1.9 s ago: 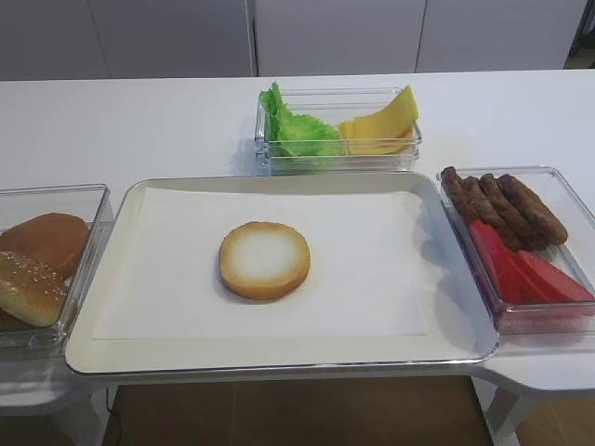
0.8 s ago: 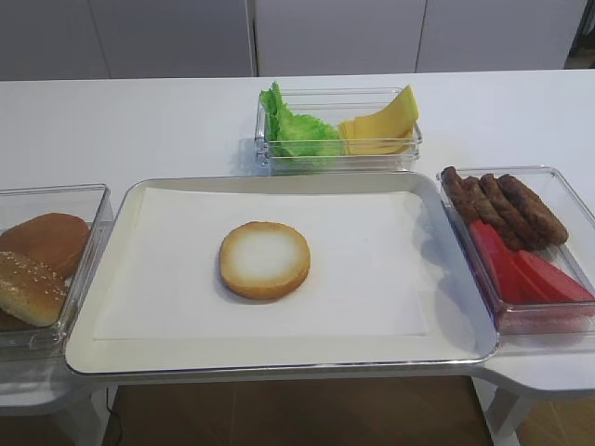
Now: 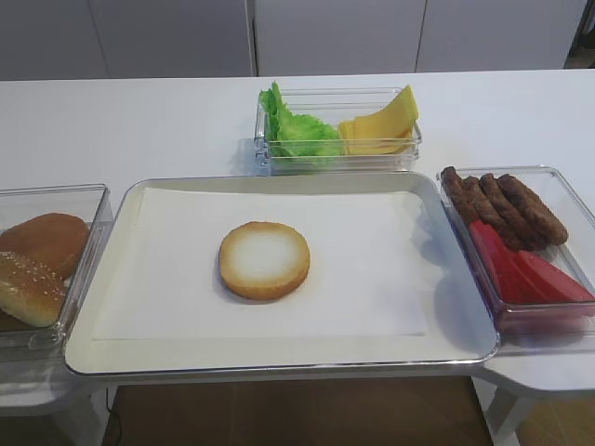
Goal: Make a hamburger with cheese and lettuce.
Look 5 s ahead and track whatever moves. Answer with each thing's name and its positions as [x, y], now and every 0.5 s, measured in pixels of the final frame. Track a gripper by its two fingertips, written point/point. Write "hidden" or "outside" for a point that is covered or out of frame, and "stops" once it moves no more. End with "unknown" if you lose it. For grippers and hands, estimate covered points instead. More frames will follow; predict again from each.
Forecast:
green lettuce leaf: [296, 125] [296, 125] [296, 125] [296, 125] [296, 125] [296, 125] [295, 124] [289, 81] [306, 44] [327, 120] [318, 172]
robot's right gripper: outside outside/[567, 7] [345, 21]/[376, 45] [276, 64]/[304, 82] [268, 87]/[292, 102] [275, 89]/[284, 95] [273, 89]/[274, 90] [285, 45]/[287, 46] outside [343, 75]/[345, 76] [307, 122]/[309, 122]

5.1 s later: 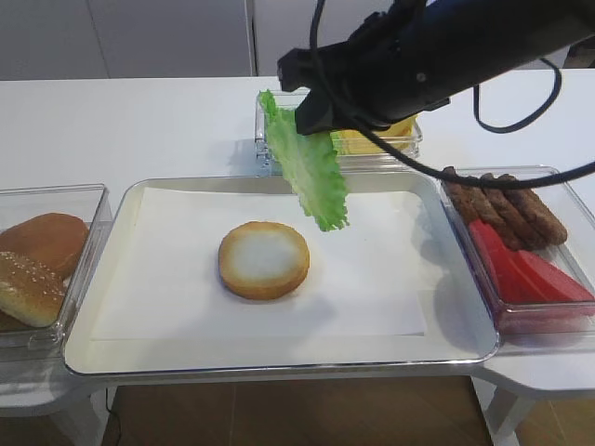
green lettuce leaf: [309, 169] [303, 198] [314, 196] [316, 198] [299, 214] [291, 229] [283, 240] [274, 243] [250, 257] stops
robot's right gripper: [297, 127]/[300, 127] [293, 157]/[295, 156] [303, 147]/[305, 147] [304, 153]/[307, 152] [285, 177]/[288, 177] [267, 192]/[270, 193] [244, 196]/[247, 196] [240, 201]/[245, 202] [228, 200]/[258, 207] [262, 199]/[295, 202] [421, 165]/[456, 165]

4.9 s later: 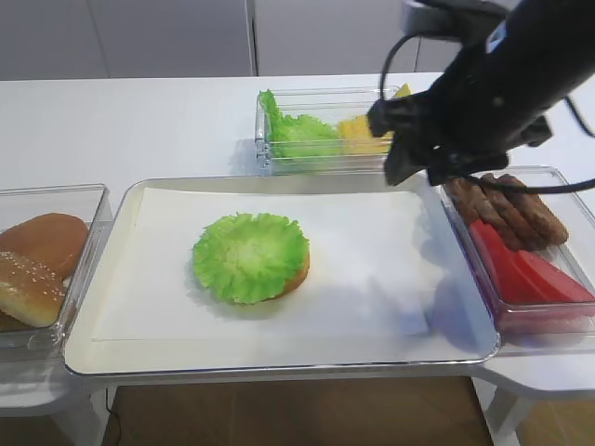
robot's right gripper: [386, 179]/[421, 179] [583, 120]/outside outside outside outside outside stops

